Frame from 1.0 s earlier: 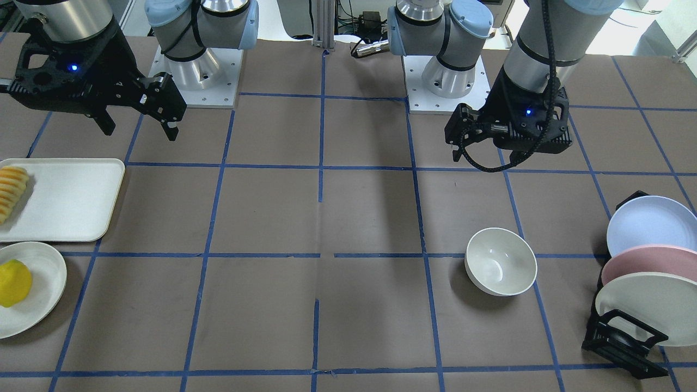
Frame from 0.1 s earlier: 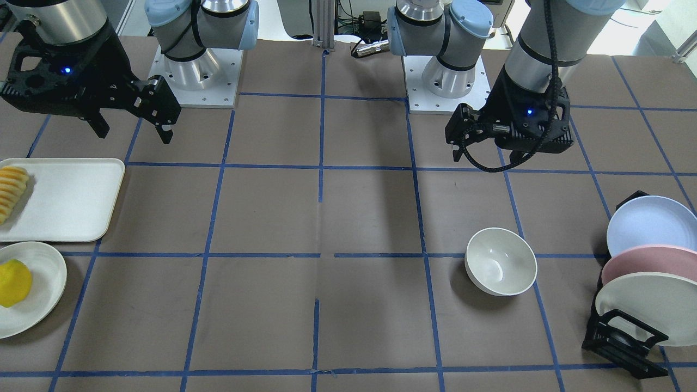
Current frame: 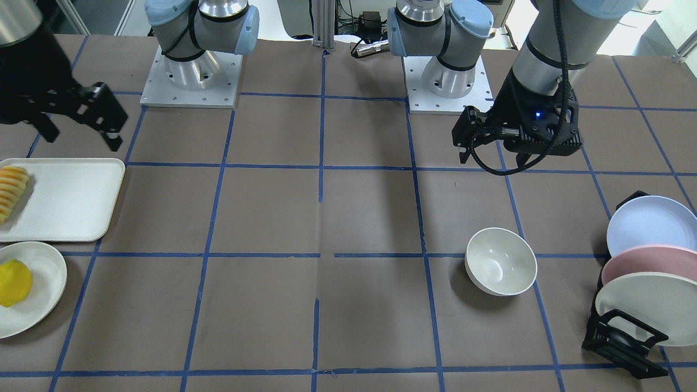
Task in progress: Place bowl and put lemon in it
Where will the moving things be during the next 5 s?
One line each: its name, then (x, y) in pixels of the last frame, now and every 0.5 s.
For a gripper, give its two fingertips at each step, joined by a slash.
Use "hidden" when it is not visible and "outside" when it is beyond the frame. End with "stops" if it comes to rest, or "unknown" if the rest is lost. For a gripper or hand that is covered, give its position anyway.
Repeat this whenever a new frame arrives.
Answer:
white bowl: (501, 261) (501, 261) (501, 261) (501, 261) (501, 261) (498, 260) (493, 257) (444, 252) (368, 245) (323, 242) (320, 244)
yellow lemon: (12, 283) (12, 283) (12, 283) (12, 283) (12, 283) hidden hidden hidden hidden (99, 148) (155, 161)
robot's left gripper: (516, 165)/(465, 162) (557, 188)/(511, 190) (564, 220)/(525, 223) (550, 232)/(515, 234) (541, 240)/(508, 243) (526, 245)/(517, 245) (526, 253)/(526, 253) (483, 251)/(483, 251) (387, 242)/(387, 242) (353, 242)/(353, 242) (364, 244)/(346, 246)
robot's right gripper: (108, 148)/(48, 139) outside outside outside (17, 278)/outside (20, 282)/outside outside outside (22, 129)/outside (143, 146)/(107, 144) (175, 152)/(140, 150)

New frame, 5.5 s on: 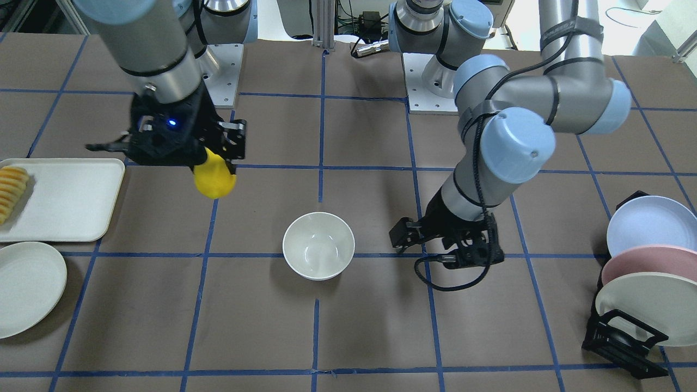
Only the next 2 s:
yellow lemon: (215, 175) (274, 219) (313, 250) (315, 254) (316, 255)
robot's left gripper: (439, 246)/(397, 250) (490, 202)/(441, 206) (496, 177)/(446, 180) (502, 174)/(452, 178) (502, 170)/(452, 174)
robot's right gripper: (231, 172)/(198, 172) (317, 234)/(289, 236) (328, 254)/(304, 255) (327, 254)/(301, 256) (326, 215)/(280, 218)

